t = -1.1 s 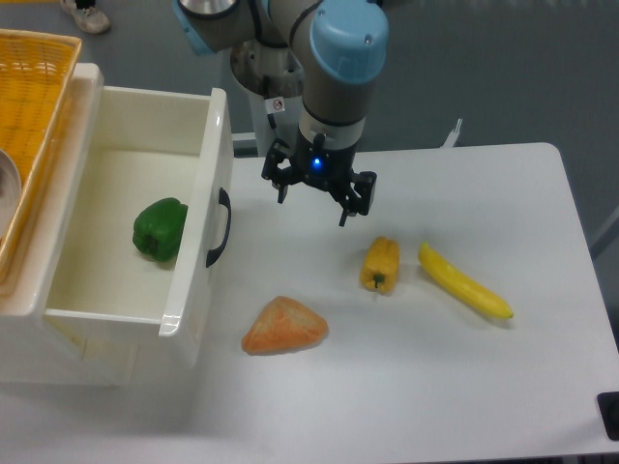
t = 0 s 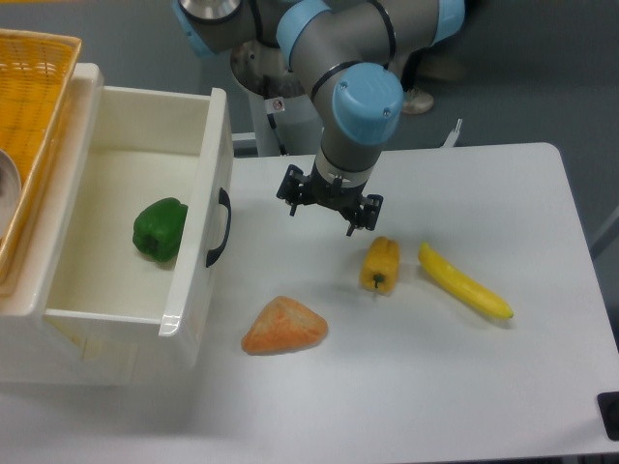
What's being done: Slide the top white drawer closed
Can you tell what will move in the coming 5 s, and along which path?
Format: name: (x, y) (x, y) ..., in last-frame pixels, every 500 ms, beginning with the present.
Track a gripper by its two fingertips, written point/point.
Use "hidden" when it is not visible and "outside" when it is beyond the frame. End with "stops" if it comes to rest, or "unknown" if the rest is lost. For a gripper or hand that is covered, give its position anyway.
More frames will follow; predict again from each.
white drawer with black handle: (141, 220) (141, 220) (141, 220) (141, 220) (139, 220) (132, 219) (123, 218) (115, 217) (105, 215) (94, 214) (83, 213)
green bell pepper: (161, 229) (161, 229) (161, 229) (161, 229) (158, 229) (150, 229) (141, 228) (131, 226) (119, 225) (106, 224) (94, 222)
gripper: (347, 230)/(295, 211) (334, 241)/(281, 231) (325, 247)/(272, 238) (311, 252)/(260, 241) (298, 253)/(246, 242) (292, 254)/(240, 243) (285, 255)/(233, 242) (274, 254)/(221, 240) (263, 254)/(211, 238) (252, 252)/(199, 236) (239, 251)/(187, 235)

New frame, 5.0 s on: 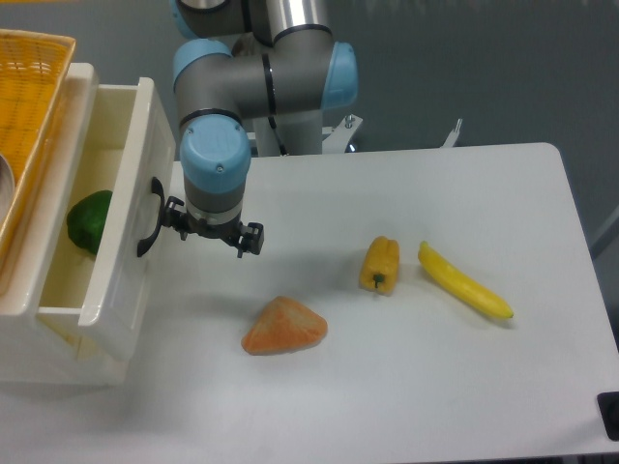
white drawer with black handle: (83, 213) (74, 211) (64, 210) (55, 209) stops
gripper: (239, 251)/(187, 235) (223, 249)/(170, 232) (211, 247)/(160, 230) (206, 246)/(154, 229) (206, 246)/(154, 229) (205, 245)/(153, 227) (203, 245)/(152, 227) (202, 245)/(150, 227) (201, 245)/(150, 227) (226, 248)/(175, 232) (314, 251)/(262, 232)

